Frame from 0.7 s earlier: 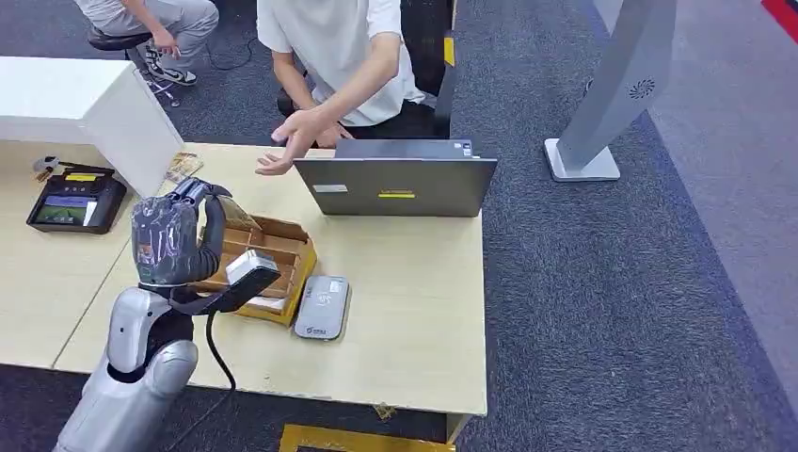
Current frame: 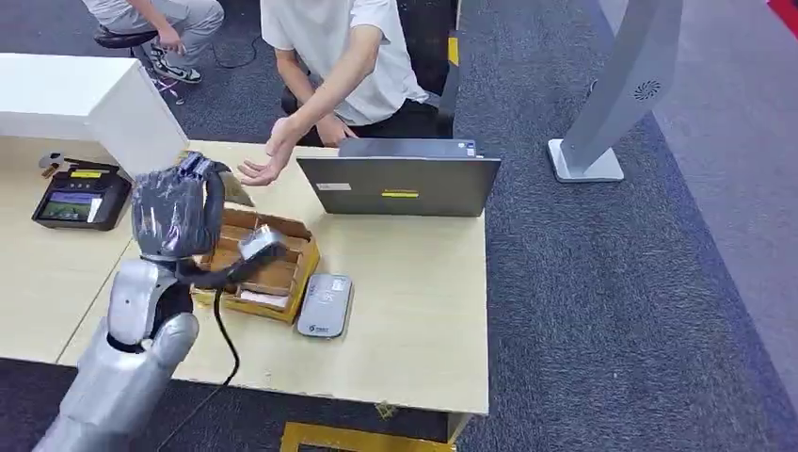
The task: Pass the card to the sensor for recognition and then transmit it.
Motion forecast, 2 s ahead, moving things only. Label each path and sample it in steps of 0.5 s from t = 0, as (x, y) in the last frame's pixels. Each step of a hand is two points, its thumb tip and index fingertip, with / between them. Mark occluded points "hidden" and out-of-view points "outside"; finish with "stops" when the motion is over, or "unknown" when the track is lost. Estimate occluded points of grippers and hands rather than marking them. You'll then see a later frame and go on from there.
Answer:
small yellowish card: (231, 187) (203, 126) (213, 125) (247, 164) (274, 176)
silver robot hand: (228, 170)/(209, 165) (201, 107)/(188, 101) (185, 83)/(176, 66) (176, 85)/(171, 50) (162, 90)/(158, 54)
operator's left hand (as seen in image): (268, 151)/(241, 181) (224, 125)/(205, 143) (221, 130)/(210, 146) (244, 155)/(243, 176) (256, 185)/(261, 192)

